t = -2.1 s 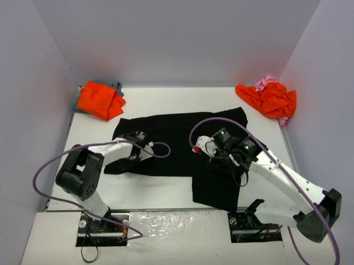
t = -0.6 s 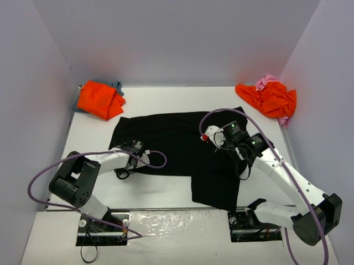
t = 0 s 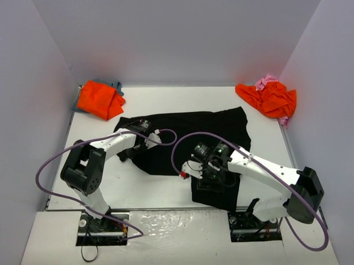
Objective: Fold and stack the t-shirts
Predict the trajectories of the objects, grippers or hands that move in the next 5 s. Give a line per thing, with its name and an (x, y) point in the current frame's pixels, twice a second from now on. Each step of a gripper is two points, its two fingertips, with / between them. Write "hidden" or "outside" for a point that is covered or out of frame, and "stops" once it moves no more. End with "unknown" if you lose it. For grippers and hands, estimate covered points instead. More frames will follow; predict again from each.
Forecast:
black t-shirt: (192, 149) (192, 149) (192, 149) (192, 149) (192, 149) (193, 148) (194, 144) (196, 137) (197, 134) stops
robot's left gripper: (127, 152)/(128, 153) (129, 153)/(129, 154) (129, 154)/(129, 155) (129, 153)/(129, 154) (129, 154)/(129, 155) (129, 155)/(129, 155) (133, 146)/(134, 147) (140, 142)/(140, 142) stops
robot's right gripper: (217, 192)/(216, 178) (206, 191)/(205, 179) (200, 186)/(201, 174) (208, 190)/(208, 178) (214, 162)/(214, 161) (217, 133)/(218, 132) (214, 125)/(215, 124) (216, 113)/(217, 112) (220, 106)/(230, 96) (225, 168)/(228, 153) (212, 189)/(212, 176)

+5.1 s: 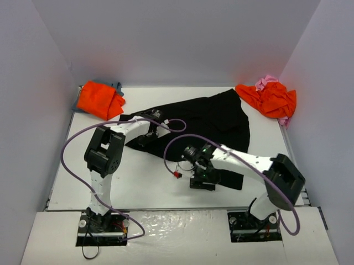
black t-shirt: (197, 133) (196, 132) (195, 131) (192, 127) (187, 121) (186, 115) (189, 109) stops
robot's left gripper: (138, 142)/(138, 143) (137, 142)/(137, 143) (135, 142)/(135, 143) (132, 138)/(132, 139) (122, 125)/(123, 126) (123, 118)/(124, 119) (128, 110)/(129, 112) (115, 101)/(128, 113) (118, 88)/(122, 91) (145, 116)/(145, 117) (135, 119)/(136, 119)
robot's right gripper: (211, 190)/(211, 177) (215, 183)/(217, 170) (213, 174)/(214, 173) (214, 146)/(215, 145) (222, 118)/(222, 117) (229, 101)/(229, 100) (231, 95)/(233, 88) (237, 98)/(244, 84) (251, 60)/(257, 55) (225, 106)/(226, 105) (225, 110)/(226, 109)

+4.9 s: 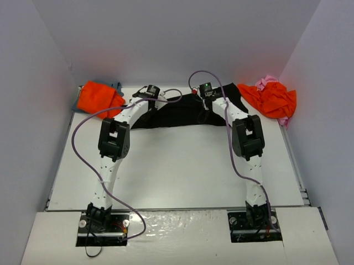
black t-shirt: (189, 109) (188, 108) (188, 107) (188, 108) (188, 108) (188, 108) (188, 108) (185, 111) (181, 124) (204, 146) (226, 145)
robot's left gripper: (139, 117)/(140, 118) (123, 117)/(124, 118) (123, 118)/(123, 118) (115, 94)/(124, 101) (83, 92)/(93, 93) (63, 94)/(74, 94) (62, 102)/(73, 102) (64, 103)/(74, 103) (63, 97)/(73, 97) (68, 95)/(78, 94) (82, 89)/(93, 90)
robot's right gripper: (224, 108)/(224, 107) (238, 116)/(238, 115) (247, 110)/(248, 110) (218, 71)/(219, 70) (170, 120)/(170, 119) (156, 121)/(157, 120) (155, 110)/(156, 109) (160, 114)/(160, 113) (154, 146)/(154, 145) (216, 159)/(216, 158) (208, 122)/(208, 121)

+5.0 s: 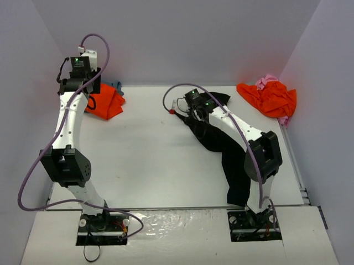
black t-shirt: (226, 145) (226, 145) (226, 145) (226, 145) (226, 145) (226, 145) (226, 145) (226, 145) (222, 146) (186, 135) (181, 133)
robot's left gripper: (85, 88)/(95, 88) (126, 86)/(127, 86) (164, 109)/(165, 110) (183, 117)/(183, 118) (184, 123)/(184, 123) (182, 123)/(182, 123) (192, 123)/(192, 124) (197, 119)/(197, 120) (190, 125)/(190, 126) (149, 111)/(150, 111) (146, 105)/(158, 112)
robot's right gripper: (204, 117)/(204, 116) (215, 108)/(215, 107) (258, 93)/(260, 92) (260, 94)/(261, 94) (260, 96)/(261, 96) (259, 103)/(260, 102) (263, 105)/(264, 104) (264, 106)/(265, 105) (255, 112)/(257, 112) (223, 136)/(224, 135) (208, 159)/(209, 158)

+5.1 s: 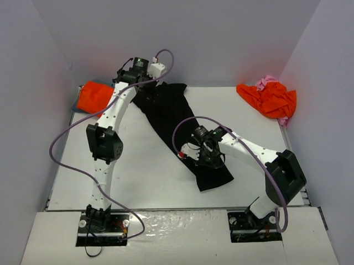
black t-shirt: (181, 133) (181, 133) (178, 135) (165, 132) (161, 137) (163, 141) stops
robot's left gripper: (145, 92)/(159, 101) (122, 84)/(139, 91) (112, 84)/(131, 90) (106, 83)/(125, 88) (106, 85)/(125, 89) (103, 80)/(123, 84) (94, 79)/(117, 84) (109, 94)/(120, 97) (113, 109)/(122, 111) (113, 111)/(120, 113) (133, 146)/(137, 149)
robot's right gripper: (212, 169)/(212, 168) (220, 179)/(220, 178) (203, 185)/(203, 184) (163, 180)/(162, 179) (170, 199)/(170, 198) (174, 186)/(171, 179) (170, 182)/(167, 164) (188, 203)/(183, 187) (186, 208)/(180, 192) (184, 209)/(178, 193) (188, 213)/(181, 197)

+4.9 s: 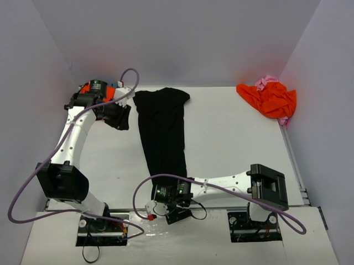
robot's left gripper: (124, 126)/(129, 129) (137, 164)/(140, 168) (145, 171)/(147, 176) (141, 162)/(142, 164) (128, 141)/(129, 142) (125, 133)/(127, 134) stops
robot's right gripper: (184, 212)/(177, 196) (189, 208)/(183, 192) (189, 207)/(185, 191) (189, 195)/(185, 179) (184, 203)/(179, 188) (177, 210)/(171, 194) (176, 213)/(170, 198) (171, 203)/(166, 188) (170, 208)/(164, 193) (171, 211)/(165, 196) (165, 200)/(165, 198)

